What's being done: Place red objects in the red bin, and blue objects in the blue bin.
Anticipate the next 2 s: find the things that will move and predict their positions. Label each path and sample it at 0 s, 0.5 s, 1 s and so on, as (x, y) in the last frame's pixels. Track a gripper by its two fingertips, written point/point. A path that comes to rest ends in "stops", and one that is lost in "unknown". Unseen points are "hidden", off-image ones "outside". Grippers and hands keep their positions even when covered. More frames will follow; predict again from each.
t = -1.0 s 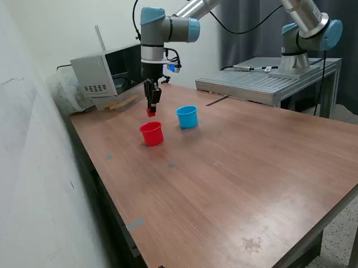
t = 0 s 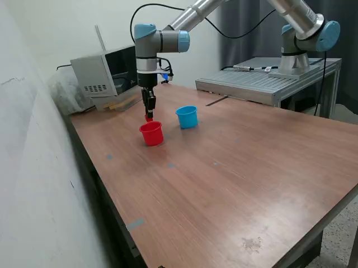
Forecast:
robot gripper: (150, 117)/(148, 115) (167, 83)/(160, 82) (184, 50)/(172, 49) outside outside

